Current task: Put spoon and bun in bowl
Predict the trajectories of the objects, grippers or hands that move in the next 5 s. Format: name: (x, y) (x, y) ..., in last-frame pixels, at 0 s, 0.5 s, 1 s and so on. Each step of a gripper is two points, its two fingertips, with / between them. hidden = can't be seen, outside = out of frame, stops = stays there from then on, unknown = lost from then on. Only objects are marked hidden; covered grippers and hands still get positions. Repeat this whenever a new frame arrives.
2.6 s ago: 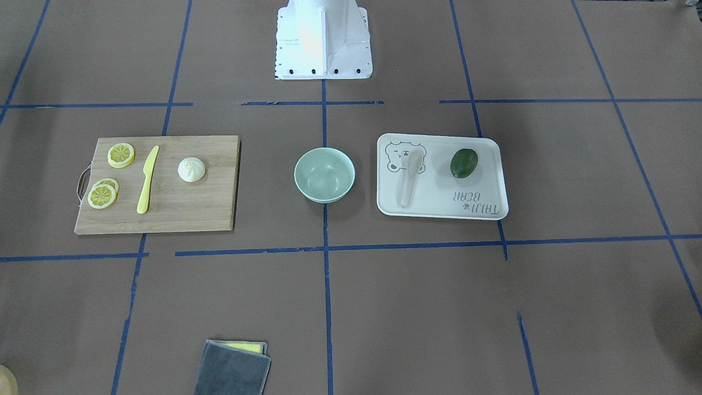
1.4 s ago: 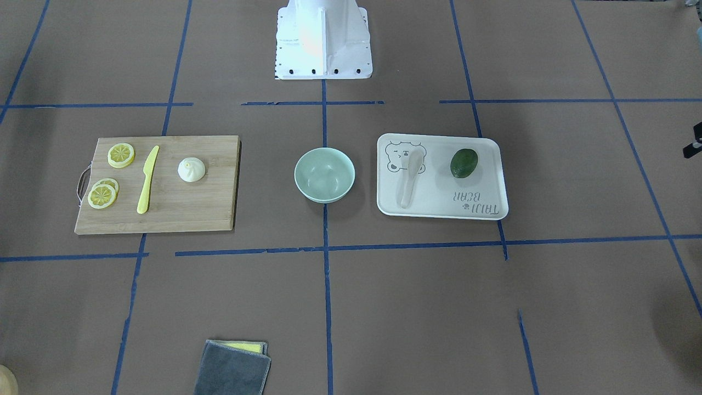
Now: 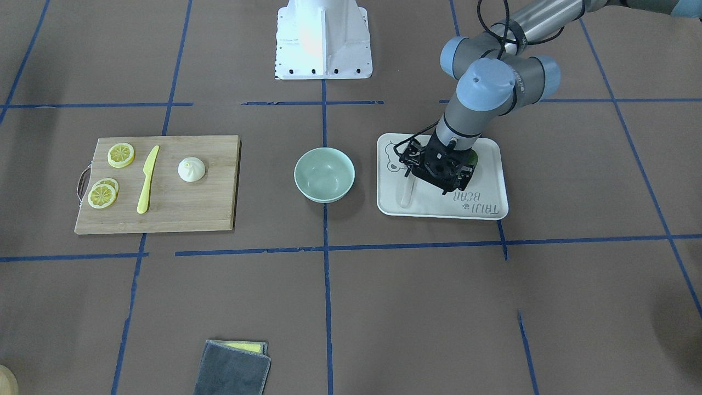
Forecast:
white spoon: (411, 176) (411, 176) (411, 177) (410, 179) (390, 183) (348, 187) (317, 190) stops
robot's left gripper: (445, 194)/(410, 177) (430, 193)/(399, 179) (423, 192)/(404, 183) (415, 189)/(410, 186) (396, 183)/(394, 182) (338, 187)/(335, 186) (318, 194)/(310, 191) (341, 195)/(312, 185) (413, 196)/(376, 181) (508, 198)/(468, 181) (555, 195)/(514, 174)
robot's right gripper: outside outside outside outside outside outside outside outside (3, 156)/outside (121, 165)/(84, 169) (196, 165)/(157, 162)

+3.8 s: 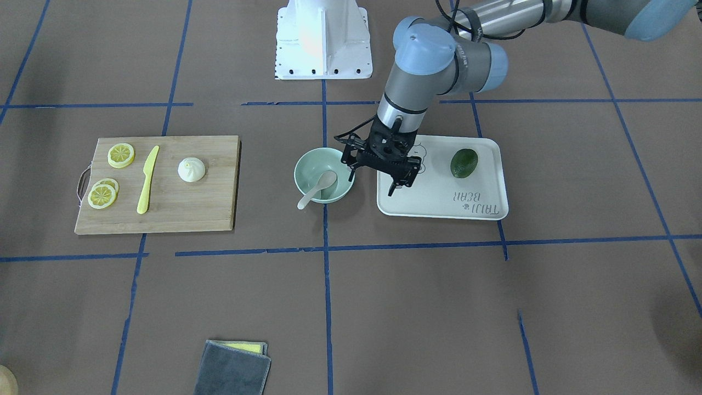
round white bun: (191, 169) (191, 169) (191, 169) (191, 169) (192, 168) (198, 166) (205, 163) (243, 165) (295, 171) (305, 173) (315, 174)
robot's left gripper: (388, 195)/(352, 181) (468, 195)/(429, 179) (551, 195)/(510, 175) (557, 194)/(514, 173) (556, 195)/(514, 173) (558, 194)/(516, 173) stops
robot's right gripper: outside (81, 167)/(43, 172) (180, 163)/(143, 162) (199, 168)/(160, 163) (201, 167)/(168, 162) (192, 167)/(184, 166) (191, 163)/(187, 162) (238, 153)/(235, 153) (311, 172)/(308, 172) (325, 173)/(315, 171) (328, 167)/(303, 163)

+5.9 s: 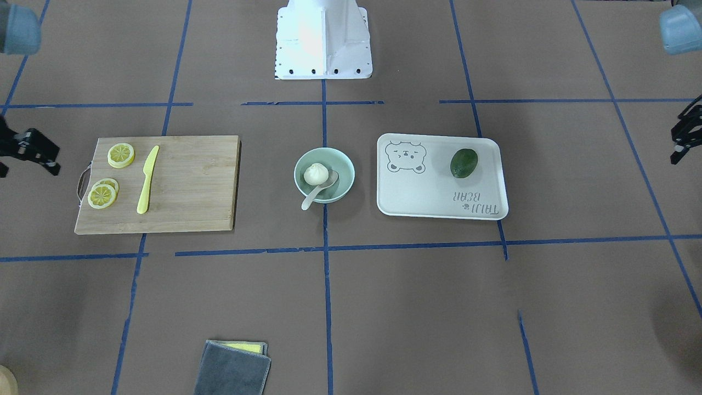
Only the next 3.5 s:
robot's left gripper: outside/(673, 163) outside outside outside/(688, 121) outside/(687, 114) outside outside outside
robot's right gripper: (58, 172)/(9, 173) outside outside outside outside outside stops

